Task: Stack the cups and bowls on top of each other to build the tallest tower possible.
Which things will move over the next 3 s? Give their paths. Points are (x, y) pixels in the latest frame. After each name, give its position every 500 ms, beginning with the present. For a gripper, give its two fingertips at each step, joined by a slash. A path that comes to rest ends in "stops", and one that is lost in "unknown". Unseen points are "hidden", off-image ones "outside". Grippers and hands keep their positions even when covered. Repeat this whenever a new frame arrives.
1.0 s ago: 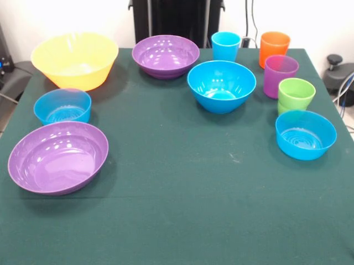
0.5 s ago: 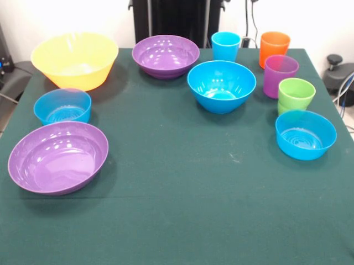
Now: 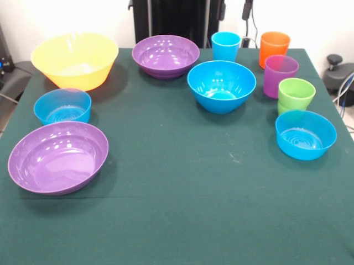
black robot gripper: (221, 19)/(245, 19) (230, 24)/(253, 23) (256, 23)/(276, 21) (283, 20)/(302, 19) (320, 16)/(335, 14) (344, 12)/(353, 10) outside

